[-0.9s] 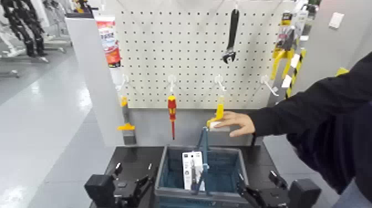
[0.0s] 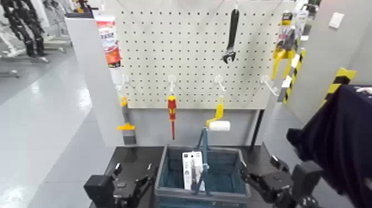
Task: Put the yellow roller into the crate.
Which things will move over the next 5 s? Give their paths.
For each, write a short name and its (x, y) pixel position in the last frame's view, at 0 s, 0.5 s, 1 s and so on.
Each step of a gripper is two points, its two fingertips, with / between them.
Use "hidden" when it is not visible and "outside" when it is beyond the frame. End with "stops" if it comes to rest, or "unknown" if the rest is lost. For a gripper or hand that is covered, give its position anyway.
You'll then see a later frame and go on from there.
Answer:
robot's left gripper: (121, 168)/(151, 168) (121, 167)/(152, 167) (122, 165)/(152, 166) (123, 164)/(153, 164) (124, 163)/(154, 164) (126, 162)/(156, 163) (126, 162)/(156, 163) (125, 163)/(155, 163) (124, 164)/(154, 164) (123, 166)/(153, 166) (122, 167)/(152, 167)
robot's right gripper: (242, 167)/(272, 160) (239, 151)/(266, 141) (236, 136)/(261, 125) (229, 123)/(252, 112) (220, 119)/(240, 108) (216, 118)/(234, 107) (213, 114)/(226, 106) (216, 110)/(218, 108) (217, 109)/(218, 108) (215, 107)/(216, 106) (215, 106)/(215, 105)

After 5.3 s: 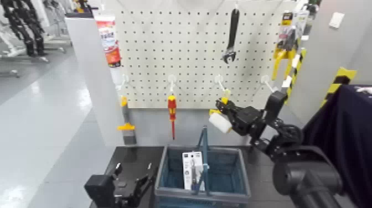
yellow paint roller: (221, 114) (225, 124) (228, 138) (227, 151) (216, 162) (206, 171) (209, 178) (211, 186) stops
robot's right gripper: (219, 103)/(219, 103) (227, 104)/(228, 104) (233, 119)/(233, 119) (229, 137)/(229, 136) (216, 147)/(216, 147) (203, 155)/(204, 155) (201, 156)/(210, 155) (208, 154)/(226, 148) (222, 149)/(246, 141) (235, 156)/(265, 148) (245, 169)/(278, 164)

